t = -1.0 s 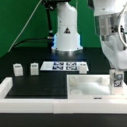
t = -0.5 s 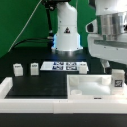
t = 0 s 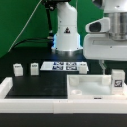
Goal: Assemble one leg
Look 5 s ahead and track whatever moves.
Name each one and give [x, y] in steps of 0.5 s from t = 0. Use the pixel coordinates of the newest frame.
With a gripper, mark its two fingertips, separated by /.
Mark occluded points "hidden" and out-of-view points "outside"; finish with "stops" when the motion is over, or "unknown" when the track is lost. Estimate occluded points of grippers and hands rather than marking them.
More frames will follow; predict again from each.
white table leg with markers: [118, 83] [118, 83] [117, 83] [117, 83] [117, 83] [118, 83] [118, 83] [118, 83] [117, 83] [114, 83] [105, 82]
white square tabletop: [98, 89] [98, 89] [98, 89] [98, 89] [98, 89] [98, 89] [98, 89] [98, 89] [97, 89] [94, 89] [88, 86]
gripper: [109, 74]/outside [106, 77]/outside [112, 77]/[123, 76] [112, 76]/[123, 77] [115, 75]/[121, 78] [114, 74]/[123, 79] [107, 75]/outside [106, 78]/outside [108, 78]/[126, 77] [111, 77]/[122, 78] [100, 76]/[110, 79]

